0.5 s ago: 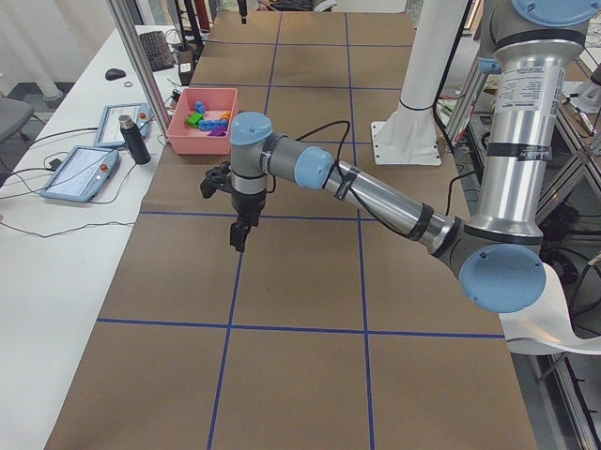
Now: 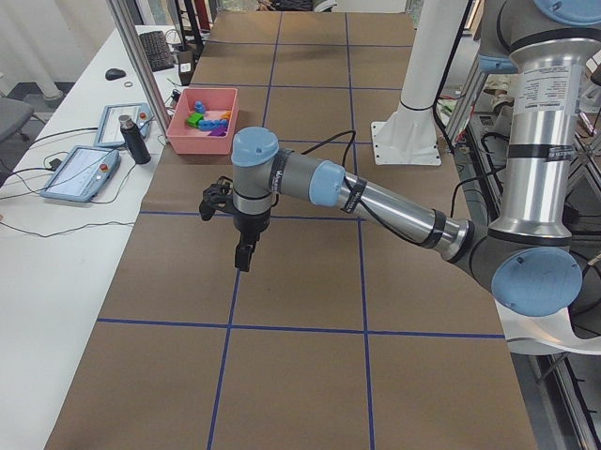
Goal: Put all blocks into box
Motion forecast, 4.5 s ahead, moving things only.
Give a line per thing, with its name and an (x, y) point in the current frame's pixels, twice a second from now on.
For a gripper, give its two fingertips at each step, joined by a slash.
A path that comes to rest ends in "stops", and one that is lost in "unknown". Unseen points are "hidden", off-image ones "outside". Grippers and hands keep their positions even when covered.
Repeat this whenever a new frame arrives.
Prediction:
robot's left gripper: (244, 270)/(255, 242) (252, 320)/(262, 286) (268, 357)/(273, 320) (264, 332)/(266, 297) stops
robot's right gripper: (279, 11)/(276, 5) (294, 7)/outside (300, 4)/outside stops

